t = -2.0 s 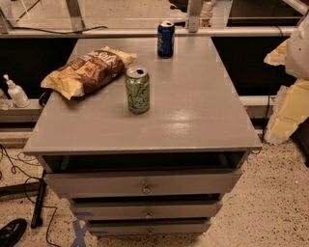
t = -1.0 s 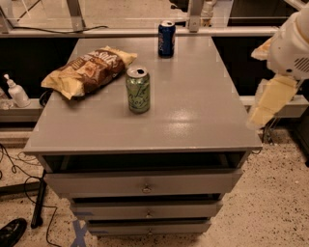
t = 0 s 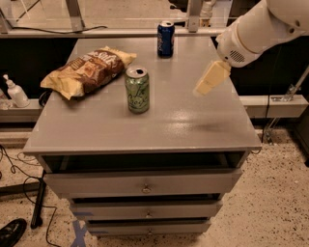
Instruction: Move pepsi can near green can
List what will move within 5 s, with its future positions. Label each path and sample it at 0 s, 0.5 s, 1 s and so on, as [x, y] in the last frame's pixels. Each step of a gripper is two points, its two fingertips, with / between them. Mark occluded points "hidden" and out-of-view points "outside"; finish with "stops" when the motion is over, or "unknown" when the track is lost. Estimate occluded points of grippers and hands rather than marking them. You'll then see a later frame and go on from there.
robot gripper with yellow fingers: [197, 93]/[217, 39] [191, 89]/[213, 37] [185, 84]/[209, 35] [174, 70]/[201, 28] [169, 60]/[198, 28] [165, 52]/[192, 31] [157, 48]/[182, 32] [152, 46]/[170, 33] [154, 45]/[161, 37] [159, 46]/[163, 38] [163, 47]/[167, 38]

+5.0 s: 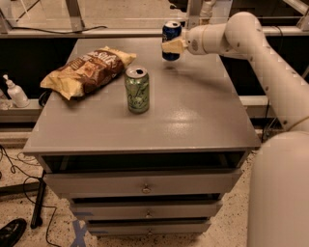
blue Pepsi can: [171, 41] [179, 45] [185, 59] [182, 69] [179, 79] [170, 82] [164, 91] [162, 95] [160, 96] [161, 93] [161, 93]
robot gripper with yellow fingers: [163, 47]/[167, 38] [169, 53]/[174, 43] [175, 68]/[181, 55] [172, 78]/[177, 66] [168, 89]/[174, 76] [159, 92]/[165, 79] [154, 101]/[159, 87] [151, 105]/[157, 91] [150, 106]/[156, 92] [152, 110]/[164, 87] [154, 121]/[180, 81]

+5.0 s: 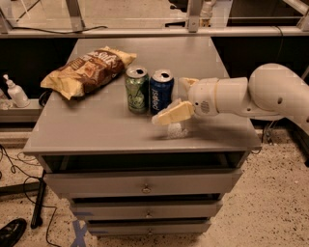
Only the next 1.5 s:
robot gripper with yellow fingers: [154, 121]/[180, 81] [175, 114]/[206, 73] [205, 97]/[249, 52] [226, 83]/[279, 35]

